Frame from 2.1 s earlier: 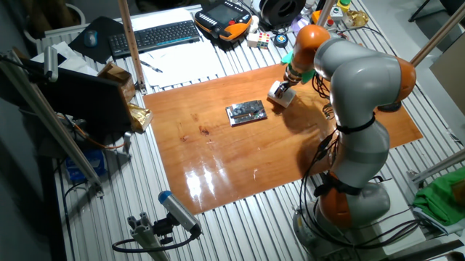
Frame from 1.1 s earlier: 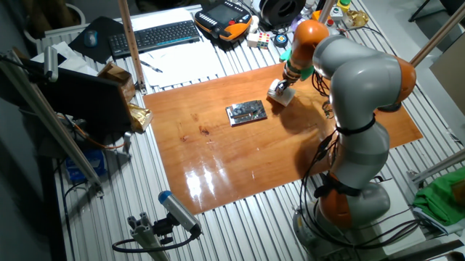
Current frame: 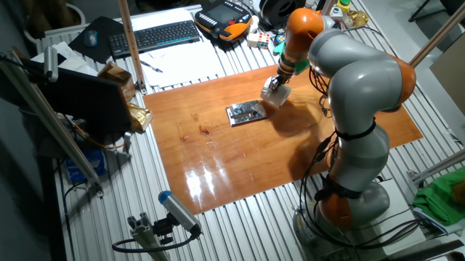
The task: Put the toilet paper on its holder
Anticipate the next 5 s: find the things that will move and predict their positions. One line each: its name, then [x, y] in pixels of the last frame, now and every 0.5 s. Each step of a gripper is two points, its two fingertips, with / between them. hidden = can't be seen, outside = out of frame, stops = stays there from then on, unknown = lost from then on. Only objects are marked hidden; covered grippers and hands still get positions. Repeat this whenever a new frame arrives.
black two-finger gripper: [272, 91]/[278, 86] [272, 91]/[277, 86] [272, 91]/[277, 86] [271, 90]/[277, 86] [272, 88]/[278, 85] [272, 86]/[279, 83] [272, 85]/[280, 83] [273, 83]/[281, 83] stops

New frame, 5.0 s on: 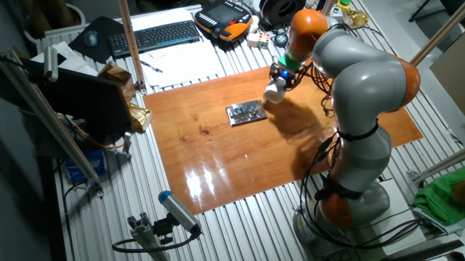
white toilet paper roll: [275, 90] [275, 90] [275, 90] [276, 91] [277, 91] [277, 92] [277, 93] [275, 95] [274, 97] [272, 99] [271, 100]
black two-finger gripper: [274, 80]/[283, 86] [275, 81]/[284, 89] [277, 82]/[284, 91] [278, 83]/[284, 93] [280, 85]/[283, 94] [280, 86]/[282, 96] [279, 88]/[281, 98] [278, 90]/[280, 99] [277, 92]/[279, 102] [276, 95]/[278, 104] [275, 95]/[277, 105]

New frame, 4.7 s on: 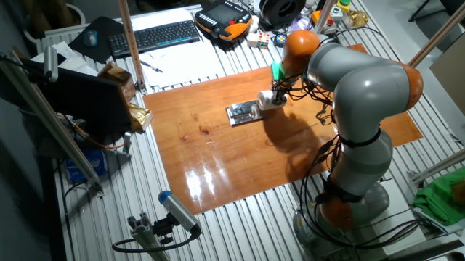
white toilet paper roll: [272, 99] [270, 100] [268, 101] [265, 101] [262, 102] [259, 103] [255, 104] stops
black two-finger gripper: [275, 95]/[278, 104] [274, 96]/[276, 105] [272, 96]/[274, 106] [268, 97]/[270, 106] [264, 98]/[267, 107] [262, 99]/[264, 108] [257, 99]/[259, 109] [255, 100]/[256, 109] stops

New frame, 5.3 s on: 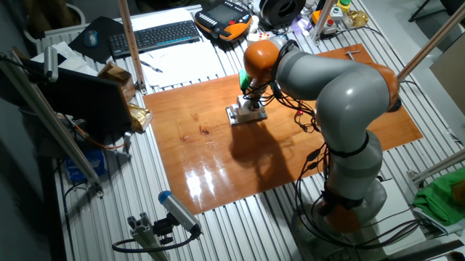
black two-finger gripper: [252, 100]/[254, 109] [248, 100]/[250, 109] [248, 100]/[249, 110] [247, 101]/[248, 111] [248, 101]/[249, 111] [249, 101]/[250, 111] [251, 101]/[253, 111] [256, 98]/[259, 106] [264, 94]/[266, 100] [267, 90]/[270, 98] [270, 86]/[274, 96]

